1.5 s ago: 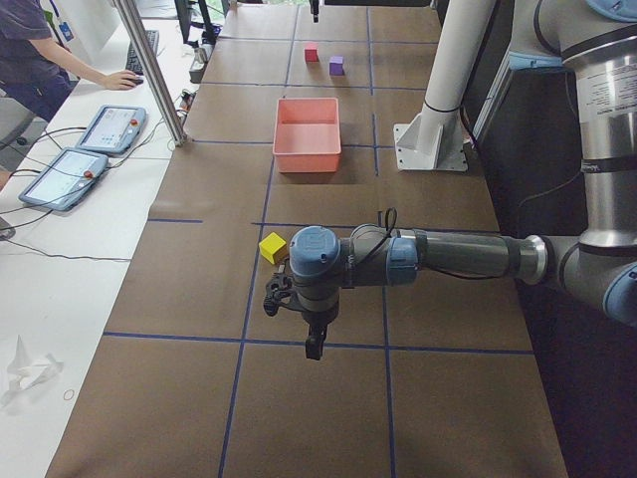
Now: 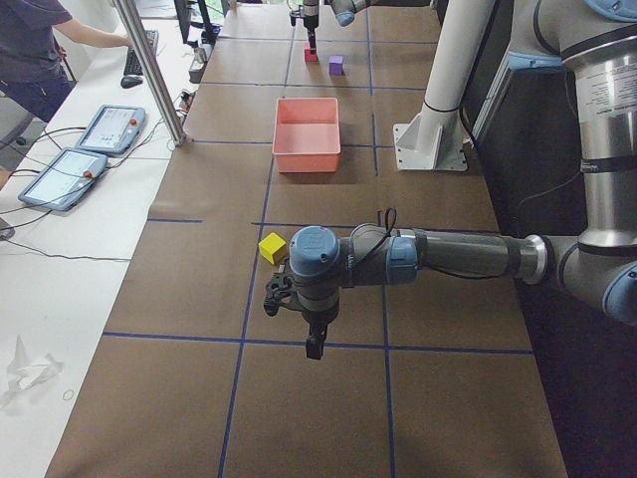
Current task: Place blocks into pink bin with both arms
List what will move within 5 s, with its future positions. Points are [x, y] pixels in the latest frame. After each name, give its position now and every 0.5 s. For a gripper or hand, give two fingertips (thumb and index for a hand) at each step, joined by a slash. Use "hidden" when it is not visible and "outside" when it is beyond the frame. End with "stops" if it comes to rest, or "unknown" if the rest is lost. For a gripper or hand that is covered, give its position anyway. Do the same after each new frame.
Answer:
red cube: [311, 53] [311, 53] [301, 58] [296, 72] [309, 105] [322, 130] stops
yellow cube: [273, 248] [273, 248] [273, 248] [273, 248] hidden [273, 248] [273, 248] [273, 248] [273, 248] [272, 236] [268, 209]
human hand on the left: [128, 35]/[138, 39] [126, 33]/[136, 38] [83, 64]/[89, 73] [41, 101]/[42, 112] [29, 112]/[33, 123] [24, 119]/[30, 128] outside outside outside outside outside
human hand on the right: [63, 49]/[66, 55] [66, 47]/[69, 53] outside [70, 24]/[75, 31] [58, 28]/[65, 37] [44, 22]/[50, 31] outside outside outside outside outside
robot's left gripper: [319, 353]/[327, 317] [319, 354]/[327, 318] [319, 353]/[327, 317] [316, 351]/[325, 315] [288, 328]/[304, 295] [271, 292]/[289, 265] [256, 258]/[276, 236] [251, 252]/[269, 232] [262, 253]/[278, 234] [271, 259]/[285, 241] [270, 246]/[280, 234]
robot's right gripper: [315, 53]/[313, 44] [315, 57]/[314, 48] [305, 58]/[304, 52] [296, 74]/[298, 68] [306, 101]/[309, 94] [317, 114]/[322, 103] [311, 102]/[314, 90] [307, 84]/[308, 72] [308, 71]/[307, 60] [306, 65]/[305, 54] [303, 51]/[301, 41]

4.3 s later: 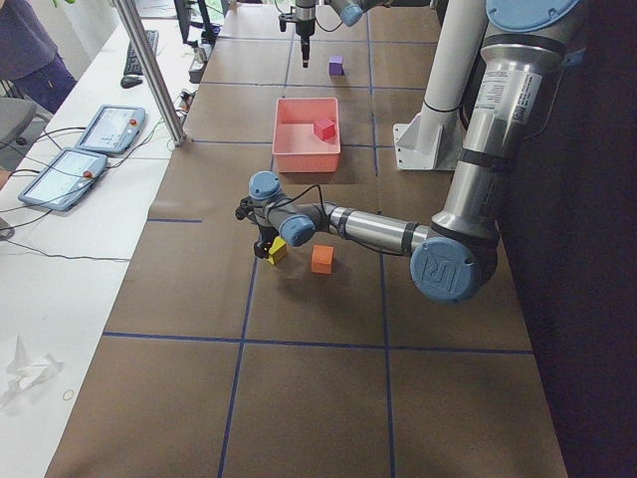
yellow cube: [274, 249] [270, 221] [266, 194] [272, 170] [301, 157] [317, 150] [317, 150] [317, 150] [317, 150] [317, 150] hidden
robot's left gripper: [267, 257]/[284, 238] [273, 256]/[284, 242] [266, 226]/[275, 214] [274, 164]/[279, 152] [306, 134]/[309, 122] [312, 133]/[316, 115] [313, 133]/[317, 115] [312, 133]/[316, 116] [313, 133]/[317, 116] [313, 136]/[320, 119] [304, 154]/[317, 138]
robot's right gripper: [308, 67]/[307, 57] [304, 59]/[302, 48] [305, 41]/[301, 31] [318, 27]/[312, 17] [325, 27]/[319, 18] [326, 46]/[324, 36] [333, 60]/[333, 49] [340, 67]/[340, 55] [342, 70]/[341, 62] [335, 72]/[334, 65] [322, 76]/[322, 69]

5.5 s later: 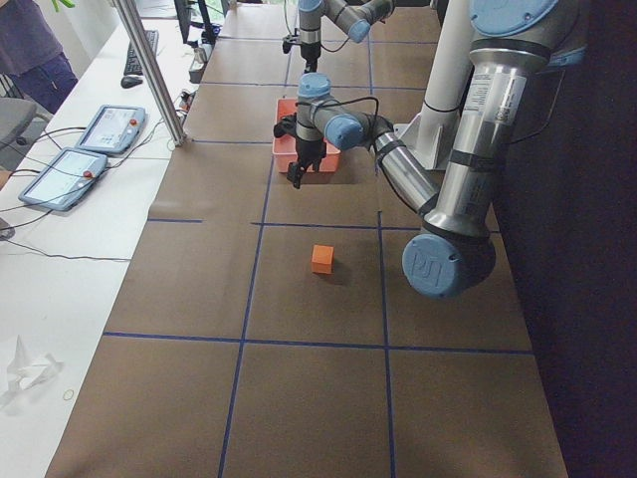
purple cube: hidden [306, 108] [302, 116] [298, 124] [297, 127] [297, 127] [297, 127] [297, 127] [297, 127] [297, 127] hidden
orange cube: [322, 259] [322, 259] [322, 259] [322, 259] [322, 259] [319, 254] [311, 222] [307, 188] [304, 160] [301, 135] [293, 140]
robot's left gripper: [297, 188]/[315, 173] [309, 227]/[323, 208] [313, 255]/[320, 232] [314, 264]/[320, 240] [320, 273]/[326, 250] [320, 268]/[324, 252] [310, 235]/[314, 220] [298, 170]/[302, 157] [301, 129]/[302, 117] [304, 122]/[305, 107] [305, 136]/[309, 119]
robot's right gripper: [313, 91]/[315, 83] [309, 111]/[313, 101] [309, 112]/[314, 99] [311, 110]/[316, 97] [312, 109]/[317, 96] [312, 109]/[317, 96] [312, 99]/[316, 86] [307, 76]/[308, 65] [307, 52]/[305, 41] [312, 39]/[308, 28] [317, 26]/[312, 16]

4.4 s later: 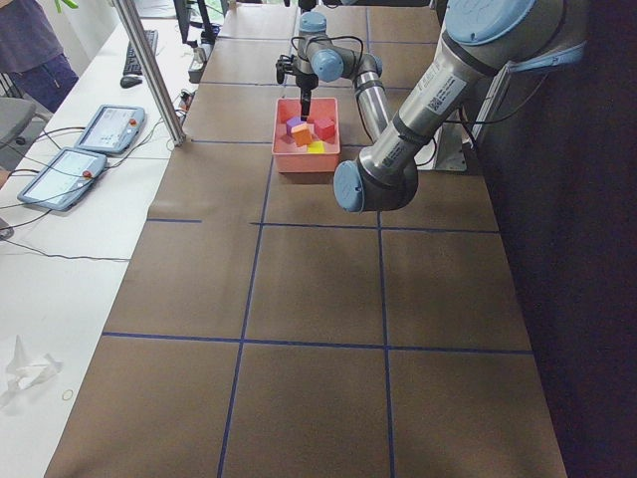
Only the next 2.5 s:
orange cube: [302, 134] [294, 140] [286, 145] stops
robot's left gripper: [304, 121]/[304, 108] [305, 134]/[309, 117] [294, 167]/[305, 149] [270, 231]/[287, 209] [289, 319]/[301, 286] [310, 341]/[319, 305]
robot's right gripper: [312, 40]/[308, 29] [316, 28]/[311, 18] [327, 10]/[320, 0] outside outside outside

